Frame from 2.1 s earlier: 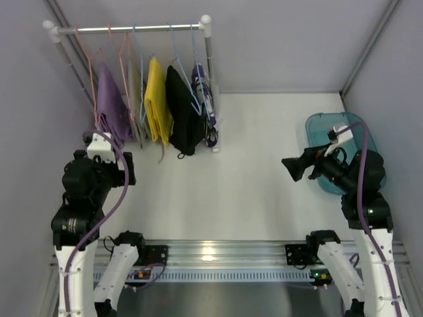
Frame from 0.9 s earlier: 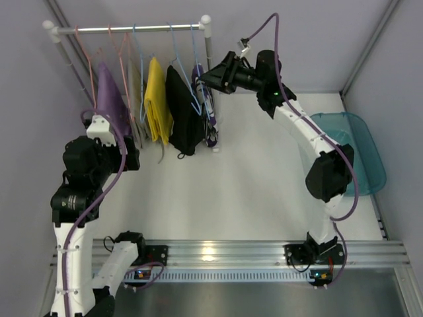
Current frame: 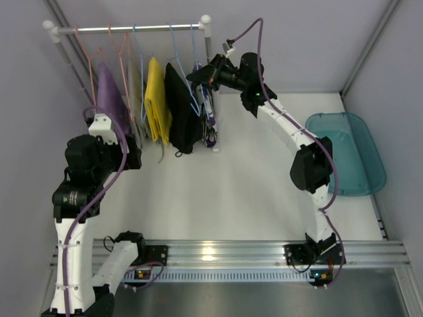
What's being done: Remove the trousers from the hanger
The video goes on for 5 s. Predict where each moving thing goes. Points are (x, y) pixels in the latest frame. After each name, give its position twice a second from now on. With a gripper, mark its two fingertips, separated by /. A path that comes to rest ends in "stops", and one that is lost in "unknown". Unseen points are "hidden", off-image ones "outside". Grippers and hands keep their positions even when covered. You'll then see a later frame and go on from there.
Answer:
purple camouflage trousers: (206, 107) (206, 106) (206, 98) (212, 114) (224, 116) (238, 140) (245, 149) (247, 149) (245, 146) (238, 149) (239, 140)
blue wire hanger: (200, 77) (202, 73) (203, 65) (215, 78) (237, 93) (251, 118) (258, 129) (261, 130) (260, 127) (252, 125) (251, 114)
robot's left gripper: (112, 151)/(140, 150) (114, 150)/(142, 149) (118, 147)/(144, 146) (124, 142)/(149, 140) (149, 122)/(166, 123) (187, 107)/(196, 107) (243, 108)/(253, 105) (274, 113)/(279, 108) (275, 108)/(276, 106) (264, 107)/(266, 105) (262, 92)/(264, 90)
robot's right gripper: (186, 78)/(186, 78) (190, 72)/(190, 73) (191, 65)/(191, 65) (201, 74)/(201, 75) (226, 92)/(226, 92) (241, 117)/(241, 117) (248, 129)/(248, 129) (249, 129)/(249, 129) (248, 124)/(250, 123) (278, 135)/(288, 129) (262, 167)/(282, 155)

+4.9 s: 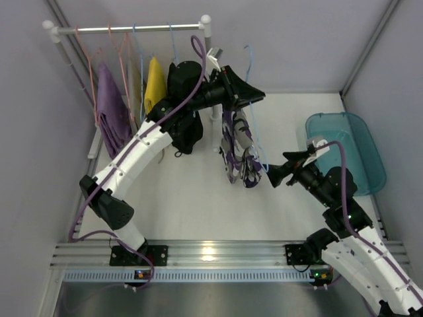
purple camouflage trousers: (240, 141) (234, 131) (239, 131) (240, 130) (242, 129) (244, 127) (239, 126) (244, 130) (276, 123) (302, 97) (350, 83)
blue wire hanger: (251, 116) (250, 102) (254, 101) (257, 100) (259, 100) (260, 100) (257, 103) (253, 113) (258, 126) (256, 136) (252, 140)
robot's left gripper: (262, 95)/(264, 93) (263, 79)/(265, 77) (265, 78)/(266, 76) (270, 79)/(271, 77) (272, 79)/(273, 76) (273, 77)/(275, 75) (277, 82)/(278, 80) (270, 94)/(271, 93) (261, 116)/(262, 115) (257, 134)/(257, 134) (252, 143)/(252, 143)
robot's right gripper: (263, 163)/(283, 152) (257, 174)/(275, 162) (248, 168)/(266, 158) (250, 160)/(269, 153) (247, 157)/(265, 148) (253, 147)/(268, 142) (258, 136)/(265, 134) (272, 123)/(272, 123) (298, 95)/(298, 96) (332, 61)/(332, 61) (386, 41)/(386, 42)

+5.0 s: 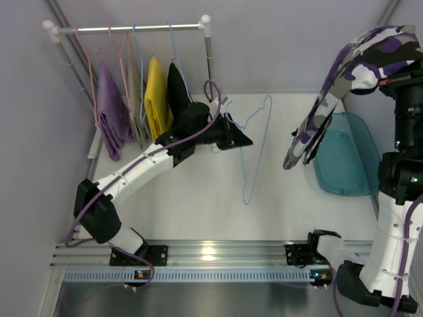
purple camouflage trousers: (354, 83) (372, 126) (364, 137) (340, 146) (335, 149) stops
blue wire hanger: (252, 141) (252, 139) (252, 139) (252, 138) (250, 141) (248, 139) (242, 136) (236, 130) (236, 130) (239, 131) (242, 133)
robot's left gripper: (252, 143)/(252, 143) (250, 141)/(251, 141) (250, 141)/(251, 141) (251, 141)/(251, 141) (249, 144)/(249, 144) (249, 143)/(249, 143) (243, 141)/(243, 141) (238, 134)/(238, 134) (239, 128)/(239, 128) (242, 125)/(242, 125) (227, 130)/(248, 121)
robot's right gripper: (390, 42)/(391, 43) outside (395, 106)/(396, 106) (355, 125)/(356, 125) (332, 131)/(357, 136) (345, 122)/(348, 124) (326, 146)/(339, 155) (282, 134)/(299, 122) (239, 154)/(251, 146) (233, 150)/(236, 148) (236, 146)/(236, 146)

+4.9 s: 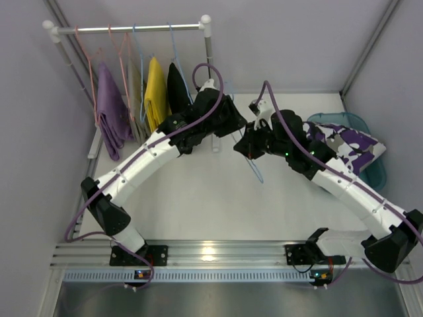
blue wire hanger: (240, 132) (249, 136) (250, 115) (237, 83) (213, 59) (201, 65) (207, 66) (203, 70) stops
robot's left gripper: (236, 127)/(246, 122) (210, 124)/(233, 120) (165, 103)/(190, 100) (108, 112)/(133, 101) (109, 138)/(133, 126) (138, 153)/(156, 140) (135, 151)/(155, 138) (132, 144)/(153, 132) (142, 118)/(161, 110) (168, 74)/(181, 63) (181, 77)/(191, 66)
robot's right gripper: (234, 147)/(234, 147) (242, 149)/(242, 149) (253, 126)/(253, 126) (231, 88)/(231, 88) (210, 65)/(210, 65) (196, 75)/(197, 75) (200, 74)/(200, 74) (195, 85)/(205, 84) (211, 87)/(234, 82) (246, 85)/(272, 82) (254, 84)/(278, 84)

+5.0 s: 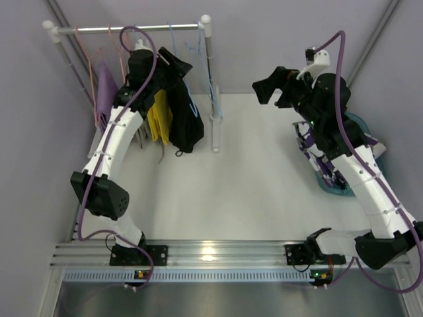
black trousers: (184, 113) (185, 112) (188, 110) (187, 97) (186, 105) (191, 140) (200, 159) (212, 171) (233, 158) (263, 134) (262, 130)
blue wire hanger: (182, 74) (184, 73) (187, 74) (185, 66) (180, 78) (184, 117) (189, 140) (200, 161) (231, 142) (255, 105) (260, 99)
robot's left gripper: (181, 77)/(191, 66) (191, 76)/(197, 69) (203, 72)/(203, 72) (203, 63)/(203, 63) (197, 64)/(197, 64) (201, 119)/(202, 119) (206, 148)/(206, 148) (212, 174)/(212, 174) (246, 154)/(246, 154) (274, 108)/(274, 108) (281, 100)/(281, 100)
robot's right gripper: (254, 84)/(278, 84) (256, 89)/(279, 89) (257, 90)/(280, 91) (256, 92)/(278, 93) (260, 98)/(283, 97) (276, 126)/(300, 120) (288, 133)/(315, 126) (288, 136)/(315, 130) (285, 146)/(311, 139) (277, 168)/(301, 156) (259, 168)/(278, 153)

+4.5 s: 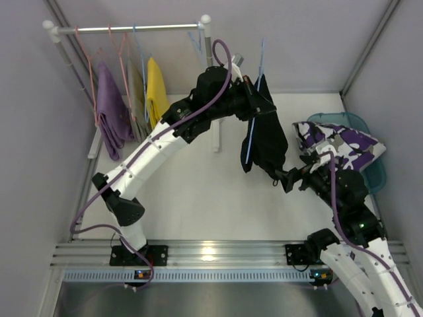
blue wire hanger: (204, 71) (204, 71) (203, 71) (202, 71) (202, 71) (202, 71) (202, 71) (203, 71) (200, 71) (200, 66) (193, 69)
black trousers: (265, 132) (262, 130) (258, 128) (259, 127) (276, 118) (300, 106) (305, 131) (273, 131) (251, 132) (285, 126) (324, 124)
blue wire hanger: (256, 103) (260, 99) (264, 95) (269, 95) (273, 96) (288, 99) (287, 115) (243, 95) (233, 102) (241, 125) (245, 130)
robot's left gripper: (275, 108)/(275, 108) (281, 99)/(281, 99) (286, 91)/(286, 91) (290, 94)/(290, 94) (287, 99)/(287, 98) (281, 112)/(281, 112) (276, 123)/(276, 123) (257, 100)/(258, 100) (246, 106)/(246, 106) (253, 132)/(253, 132) (253, 138)/(254, 138)
robot's right gripper: (277, 169)/(299, 156) (258, 167)/(277, 152) (248, 163)/(269, 149) (255, 145)/(271, 137) (270, 132)/(270, 131) (286, 130)/(287, 130) (291, 156)/(291, 156) (290, 162)/(290, 161) (289, 148)/(290, 148) (330, 76)/(331, 76) (376, 45)/(377, 45)

